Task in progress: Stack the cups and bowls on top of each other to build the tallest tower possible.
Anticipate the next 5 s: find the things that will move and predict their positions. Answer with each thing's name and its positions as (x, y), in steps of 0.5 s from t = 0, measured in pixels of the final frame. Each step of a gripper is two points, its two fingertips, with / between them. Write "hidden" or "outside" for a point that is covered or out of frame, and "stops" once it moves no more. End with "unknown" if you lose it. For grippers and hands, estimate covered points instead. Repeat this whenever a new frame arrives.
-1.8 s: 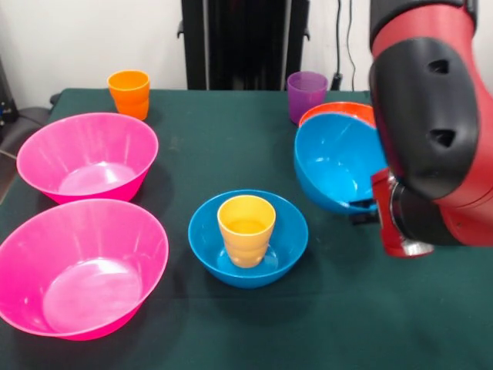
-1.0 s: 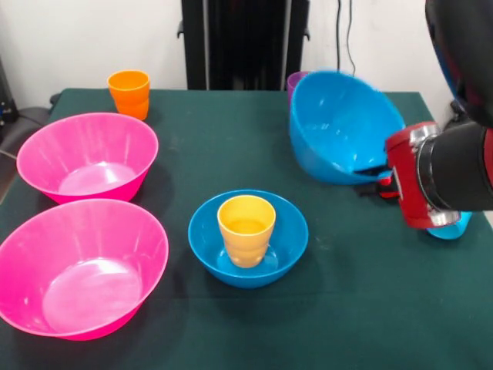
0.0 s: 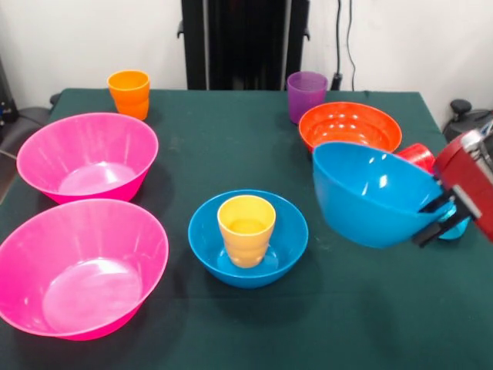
blue bowl: (381, 194) (363, 179) (314, 186) (268, 199) (253, 206) (267, 192) (263, 162) (248, 151) (237, 157) (238, 165) (249, 167)
gripper: (410, 242)/(410, 242) (418, 220)/(418, 220) (357, 229)/(357, 229) (312, 245)/(312, 245) (300, 248)/(300, 248) (314, 236)/(314, 236) (307, 207)/(307, 207) (287, 191)/(287, 191) (271, 199)/(271, 199) (274, 207)/(274, 207) (286, 208)/(286, 208)

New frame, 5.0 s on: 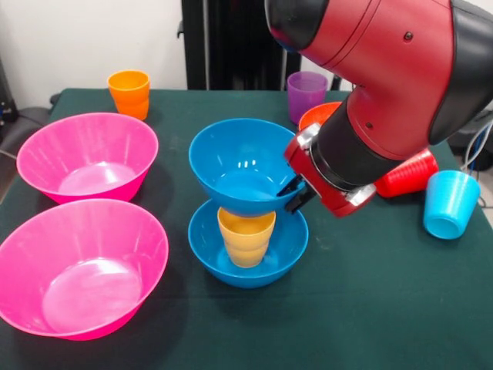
blue bowl: (249, 167) (248, 173) (245, 182) (246, 185) stops
gripper: (286, 208)/(286, 208) (287, 212)/(287, 212) (286, 221)/(286, 221) (287, 221)/(287, 221) (291, 223)/(291, 223) (299, 229)/(289, 219) (307, 236)/(284, 212) (305, 231)/(282, 207) (296, 199)/(272, 171) (359, 163)/(333, 134) (451, 147)/(425, 119)

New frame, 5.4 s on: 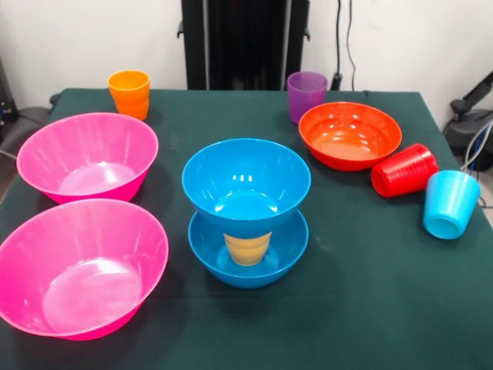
light blue cup: (451, 204) (451, 204) (451, 204) (451, 204) (451, 204) (451, 204) (449, 204) (450, 204) (451, 204) (446, 202) (448, 193)
gripper: outside/(474, 110) outside/(487, 114) outside/(485, 143) outside/(487, 184) outside/(469, 181) (482, 200)/(460, 180) (472, 209)/(453, 188) (474, 211)/(456, 190) (474, 211)/(456, 190) (458, 205)/(441, 184) (459, 185)/(444, 162)

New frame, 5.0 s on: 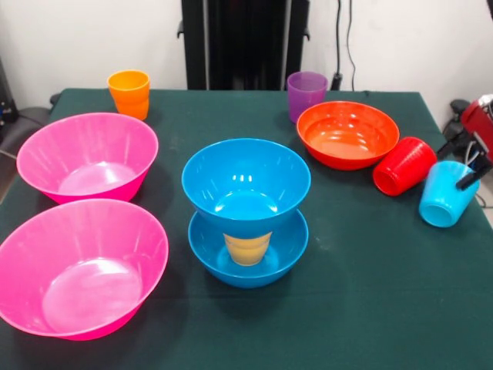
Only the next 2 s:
gripper: (459, 185)/(444, 162) (470, 175)/(455, 153) (473, 176)/(457, 154) (477, 178)/(461, 156) (478, 178)/(463, 156)

